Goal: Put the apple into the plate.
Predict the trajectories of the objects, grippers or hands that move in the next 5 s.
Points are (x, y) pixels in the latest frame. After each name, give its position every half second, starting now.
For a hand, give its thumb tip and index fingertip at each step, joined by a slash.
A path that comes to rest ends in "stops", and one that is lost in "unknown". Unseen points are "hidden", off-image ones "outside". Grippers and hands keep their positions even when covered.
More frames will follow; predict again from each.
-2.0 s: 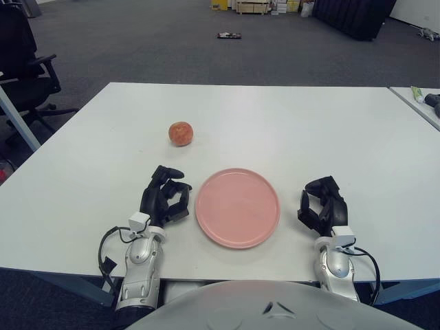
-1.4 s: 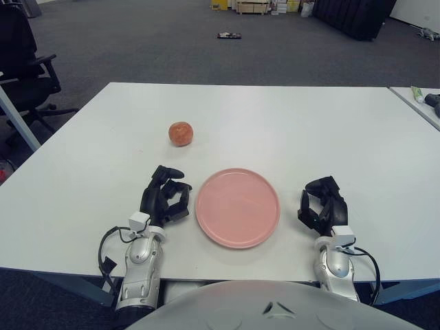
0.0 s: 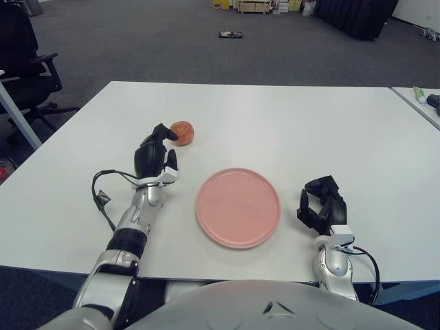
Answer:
hand on the left: (172, 150)/(177, 138) (181, 138)/(182, 129) (196, 137)/(186, 111) (201, 149)/(190, 112) (201, 149)/(190, 115) (201, 148)/(191, 117) (200, 147)/(192, 120) (198, 145)/(192, 123) (195, 145)/(192, 127) (194, 146)/(191, 130) (193, 147)/(190, 132)
hand on the right: (303, 190)/(305, 186) (303, 190)/(305, 186) (303, 190)/(305, 186) (305, 190)/(307, 187) (306, 191)/(309, 187) (308, 191)/(311, 188) (309, 192)/(312, 188) stops

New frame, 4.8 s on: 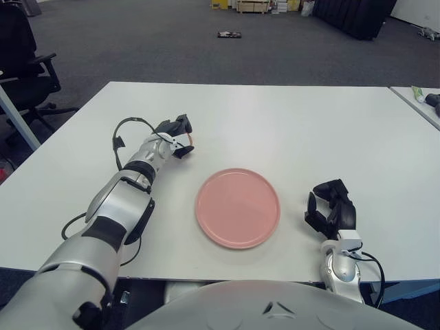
red-orange apple: (180, 139) (179, 141) (178, 142) (178, 142) (177, 142) (175, 141) (175, 132) (184, 119) (196, 132) (208, 145) (217, 146)
hand on the left: (193, 147)/(190, 131) (192, 148)/(190, 133) (190, 149)/(190, 135) (190, 150)/(190, 136) (190, 149)/(190, 136) (187, 147)/(187, 134) (185, 138)/(185, 125) (192, 127)/(195, 112) (208, 141)/(215, 130) (225, 156)/(235, 148) (235, 171)/(248, 166)

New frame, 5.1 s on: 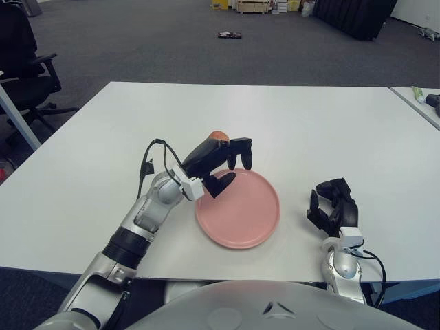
red-orange apple: (218, 142) (223, 135) (228, 131) (227, 136) (223, 141) (219, 148) (215, 151) (212, 151) (209, 150) (204, 149) (199, 147)
hand on the left: (234, 174)/(248, 169) (234, 178)/(248, 175) (221, 153)/(231, 146) (227, 148)/(234, 118) (232, 146)/(233, 101) (237, 146)/(236, 97) (241, 151)/(244, 105) (239, 161)/(245, 118) (235, 157)/(237, 119) (227, 154)/(226, 119) (218, 153)/(216, 120)

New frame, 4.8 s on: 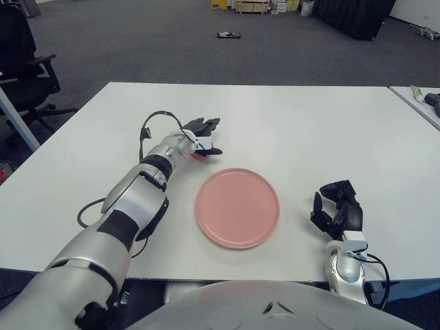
hand on the left: (221, 153)/(219, 120) (213, 153)/(210, 122) (206, 156)/(204, 123) (203, 158)/(202, 125) (203, 158)/(204, 129) (204, 157)/(207, 134) (204, 159)/(211, 135) (205, 159)/(214, 136) (207, 158)/(216, 137) (207, 158)/(217, 138) (211, 159)/(223, 138)

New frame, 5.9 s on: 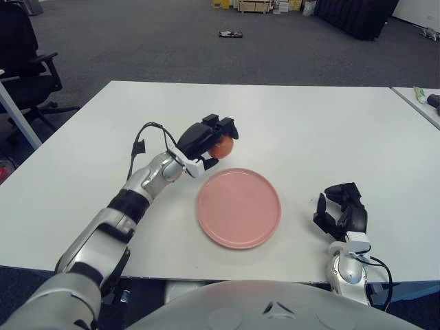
red-orange apple: (219, 144) (233, 172) (236, 202) (239, 206) (242, 202) (245, 204) (245, 208) (243, 206) (242, 202) (245, 203) (245, 203)
hand on the left: (218, 160)/(236, 138) (226, 188)/(254, 172) (226, 213)/(257, 208) (228, 217)/(259, 217) (231, 217)/(263, 211) (235, 224)/(271, 208) (236, 232)/(282, 206) (235, 221)/(280, 184) (233, 198)/(269, 148) (220, 167)/(243, 118) (198, 148)/(205, 112)

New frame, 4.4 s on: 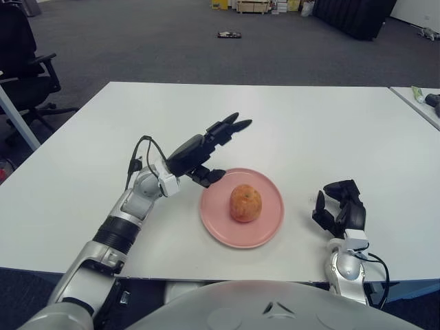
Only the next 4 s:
hand on the left: (225, 172)/(252, 121) (201, 147)/(209, 107) (184, 150)/(191, 132) (185, 153)/(197, 148) (193, 162)/(199, 159) (196, 167)/(198, 164) (193, 169)/(194, 165) (189, 170)/(190, 166) (184, 170)/(184, 166)
hand on the right: (320, 190)/(324, 188) (320, 190)/(324, 188) (320, 189)/(324, 187) (320, 188)/(323, 185) (319, 188)/(322, 185) (318, 187)/(321, 184) (313, 187)/(315, 184) (306, 187)/(309, 184) (304, 186)/(306, 183)

